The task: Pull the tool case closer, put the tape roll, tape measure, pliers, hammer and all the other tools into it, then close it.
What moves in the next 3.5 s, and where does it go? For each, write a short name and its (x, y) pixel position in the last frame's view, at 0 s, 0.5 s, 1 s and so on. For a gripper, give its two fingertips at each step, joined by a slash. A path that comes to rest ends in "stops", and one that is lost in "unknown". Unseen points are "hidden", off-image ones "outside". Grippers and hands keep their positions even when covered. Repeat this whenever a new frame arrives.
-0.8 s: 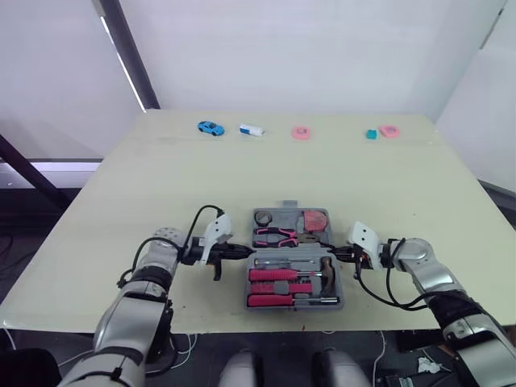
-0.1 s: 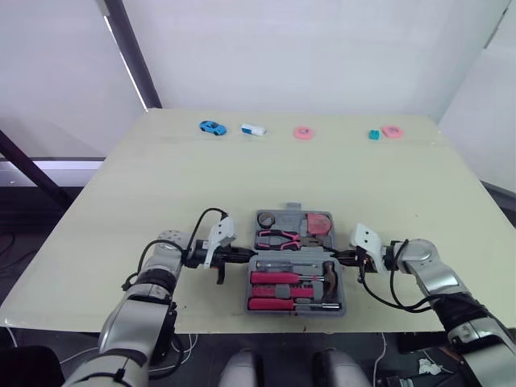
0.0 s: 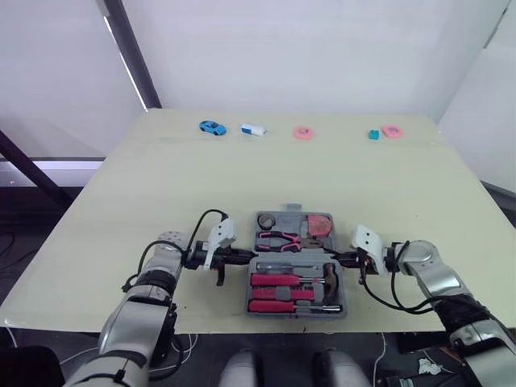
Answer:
left gripper: (258, 255)/(251, 260) (259, 259)/(251, 265) (259, 262)/(252, 267) (254, 257)/(252, 261) (266, 276)/(264, 279) (283, 304)/(281, 307) (281, 306)/(280, 309) (276, 304)/(274, 307)
right gripper: (331, 256)/(339, 263) (333, 261)/(340, 267) (338, 262)/(344, 269) (355, 251)/(354, 259) (347, 242)/(347, 248) (324, 235)/(329, 238) (311, 227)/(320, 230) (319, 217)/(324, 214)

